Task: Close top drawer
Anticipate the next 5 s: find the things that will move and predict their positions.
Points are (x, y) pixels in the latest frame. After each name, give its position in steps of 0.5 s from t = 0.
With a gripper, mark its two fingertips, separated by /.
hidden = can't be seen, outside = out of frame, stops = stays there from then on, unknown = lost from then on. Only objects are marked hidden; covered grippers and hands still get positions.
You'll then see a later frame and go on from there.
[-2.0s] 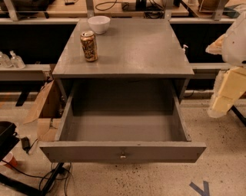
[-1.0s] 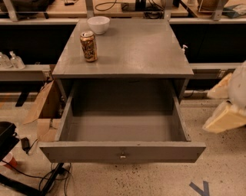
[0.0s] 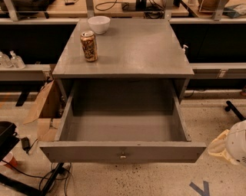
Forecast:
gray top drawer: (123, 121) (123, 121) (123, 121) (123, 121) (123, 118) (123, 115) (123, 110) (123, 106) (123, 106) (123, 104) (123, 102)
white gripper with yellow fingers: (208, 148)/(209, 152) (198, 157)/(198, 162) (188, 166)/(188, 172) (177, 170)/(177, 176) (168, 161)/(168, 167) (162, 152)/(162, 157) (158, 142)/(158, 147) (154, 132)/(154, 135) (154, 131)/(153, 134) (153, 127)/(153, 130) (154, 121)/(154, 124)

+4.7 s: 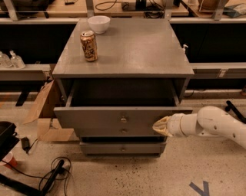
gray top drawer: (123, 103) (123, 101) (123, 98) (123, 96) stops
white gripper with yellow fingers: (153, 126)/(153, 128) (154, 119)/(154, 122) (155, 113)/(155, 116) (156, 107)/(156, 109) (158, 104)/(157, 107) (160, 103)/(160, 105) (162, 100)/(162, 103) (174, 95)/(175, 99) (194, 89)/(194, 93) (214, 83)/(215, 88) (235, 80)/(236, 85)

